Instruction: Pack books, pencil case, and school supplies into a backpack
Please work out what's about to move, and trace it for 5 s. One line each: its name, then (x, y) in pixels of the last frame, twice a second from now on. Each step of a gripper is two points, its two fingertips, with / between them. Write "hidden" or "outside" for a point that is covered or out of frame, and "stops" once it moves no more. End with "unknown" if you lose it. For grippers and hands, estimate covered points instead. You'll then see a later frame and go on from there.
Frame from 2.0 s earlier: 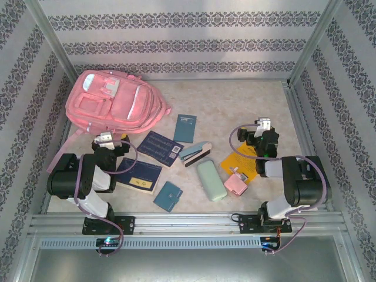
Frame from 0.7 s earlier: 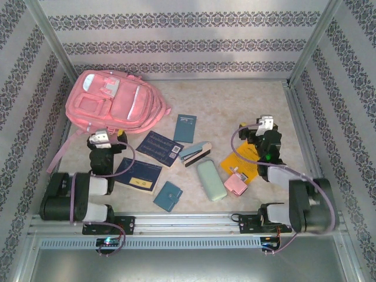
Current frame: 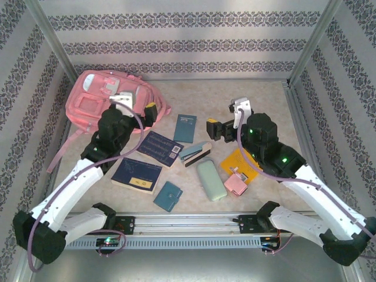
pink backpack: (116, 102) (116, 102) (116, 102) (116, 102) (116, 102) (117, 102) (127, 104) (137, 109) (146, 114) (157, 114) (171, 104)
robot's left gripper: (132, 101)/(155, 104) (134, 127)/(156, 126) (130, 118)/(149, 112) (135, 106)/(152, 105) (134, 101)/(145, 100) (142, 102)/(142, 102) (141, 87)/(142, 87) (162, 100)/(162, 100) (170, 102)/(170, 102) (162, 108)/(170, 106) (128, 134)/(134, 130)
robot's right gripper: (210, 119)/(233, 110) (225, 131)/(245, 135) (223, 144)/(241, 149) (222, 146)/(239, 150) (218, 149)/(235, 152) (220, 149)/(233, 152) (215, 136)/(227, 139) (204, 106)/(218, 114) (195, 106)/(206, 115) (197, 108)/(198, 108) (199, 92)/(199, 93)

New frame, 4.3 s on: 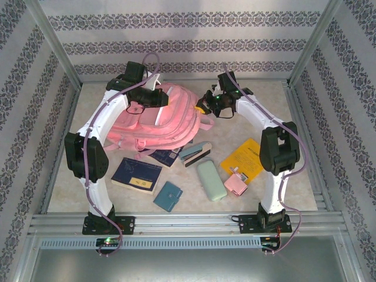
pink backpack: (152, 118) (165, 108) (179, 98) (193, 89) (185, 101) (177, 114) (176, 116) (177, 116) (179, 113) (183, 109) (189, 110)
robot's left gripper: (170, 103)/(171, 102) (139, 123)/(149, 117) (138, 148)/(138, 148) (160, 112)/(168, 107) (137, 117)/(149, 110) (123, 125)/(136, 116) (134, 148)/(146, 140) (137, 155)/(149, 147) (141, 140)/(152, 133) (136, 116)/(149, 111) (164, 136)/(176, 136)
robot's right gripper: (196, 108)/(196, 108) (198, 100)/(199, 100) (200, 87)/(200, 87) (220, 82)/(220, 83) (182, 107)/(193, 113) (174, 131)/(186, 128) (184, 105)/(194, 107) (185, 118)/(190, 119) (186, 113)/(186, 113) (193, 94)/(194, 94) (188, 96)/(189, 96)

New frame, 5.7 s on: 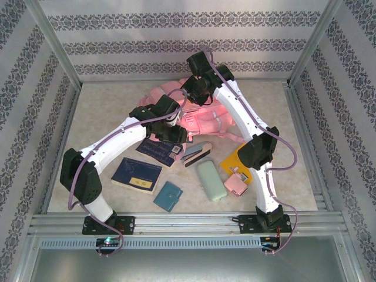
pink backpack: (189, 110) (188, 112) (187, 111) (186, 110) (185, 109) (184, 109) (183, 108) (183, 108) (182, 108) (184, 114) (186, 115)
robot's left gripper: (177, 139)/(186, 140) (184, 138)/(191, 139) (179, 145)/(186, 145) (183, 142)/(190, 143) (180, 142)/(187, 142) (181, 144)/(187, 145) (183, 141)/(183, 141) (177, 142)/(178, 142) (173, 138)/(173, 138) (163, 143)/(164, 143) (155, 141)/(155, 141)
robot's right gripper: (187, 97)/(187, 97) (186, 100)/(186, 101) (186, 99)/(186, 99) (185, 98)/(185, 98) (185, 98)/(185, 98) (184, 97)/(184, 98) (183, 97)/(183, 98) (185, 99)/(185, 99) (185, 95)/(185, 95) (187, 102)/(188, 102) (189, 104)/(189, 104)

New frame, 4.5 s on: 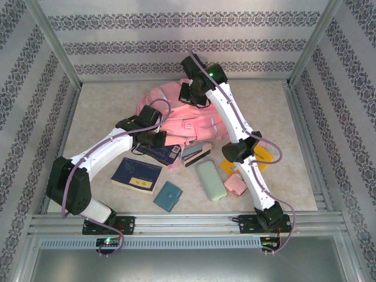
pink backpack: (184, 114) (186, 115) (187, 116) (189, 118) (191, 118) (192, 119) (194, 119) (194, 119) (193, 118) (194, 117) (198, 116)
robot's left gripper: (165, 143)/(165, 143) (155, 141)/(155, 141) (158, 144)/(158, 144) (160, 147)/(160, 147) (163, 150)/(164, 150) (167, 152)/(167, 152) (169, 152)/(169, 152) (170, 153)/(170, 153) (169, 152)/(169, 152) (164, 150)/(164, 150) (160, 146)/(160, 146)
robot's right gripper: (187, 102)/(187, 102) (189, 104)/(189, 104) (187, 100)/(205, 98) (208, 116)/(229, 109) (223, 140)/(236, 143) (200, 121)/(206, 126) (192, 117)/(198, 122) (189, 123)/(194, 127) (191, 120)/(191, 120) (195, 119)/(195, 119) (197, 116)/(207, 117)

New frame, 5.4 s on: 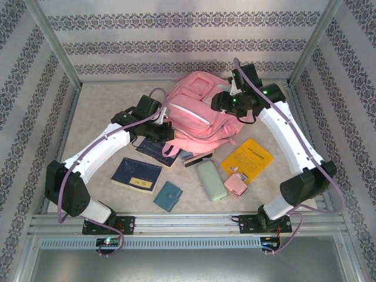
pink backpack: (204, 113) (216, 112) (217, 113) (216, 112) (217, 111) (219, 112) (220, 114) (221, 117) stops
robot's left gripper: (176, 138)/(176, 138) (203, 145)/(203, 145) (205, 145)/(205, 145) (206, 146)/(206, 146) (200, 143)/(200, 143) (188, 138)/(188, 138) (207, 132)/(207, 132) (211, 138)/(211, 138) (212, 138)/(212, 138) (204, 143)/(212, 145) (193, 151)/(201, 152)
robot's right gripper: (214, 106)/(226, 109) (229, 128)/(237, 139) (227, 134)/(230, 145) (230, 137)/(230, 138) (236, 134)/(236, 135) (235, 122)/(240, 128) (225, 118)/(233, 126) (225, 137)/(228, 148) (223, 131)/(226, 142) (226, 141)/(231, 149) (225, 151)/(230, 161)

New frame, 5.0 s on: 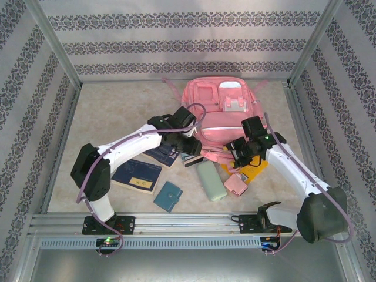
pink backpack: (222, 119) (222, 119) (222, 119) (222, 118) (222, 117) (222, 116) (221, 114) (210, 103) (184, 114) (157, 124) (151, 126)
robot's left gripper: (193, 151)/(201, 153) (192, 150)/(199, 152) (192, 155)/(202, 157) (202, 152)/(211, 155) (208, 152)/(211, 153) (202, 148)/(202, 148) (189, 131)/(191, 131) (159, 121)/(169, 119) (128, 117)/(141, 113) (136, 130)/(148, 127) (154, 140)/(166, 140)
robot's right gripper: (225, 151)/(230, 161) (225, 145)/(227, 155) (227, 150)/(227, 151) (227, 147)/(227, 148) (227, 146)/(227, 147) (229, 142)/(229, 142) (230, 133)/(230, 134) (218, 115)/(218, 116) (182, 111)/(183, 111) (182, 120)/(192, 120) (204, 130)/(220, 130)

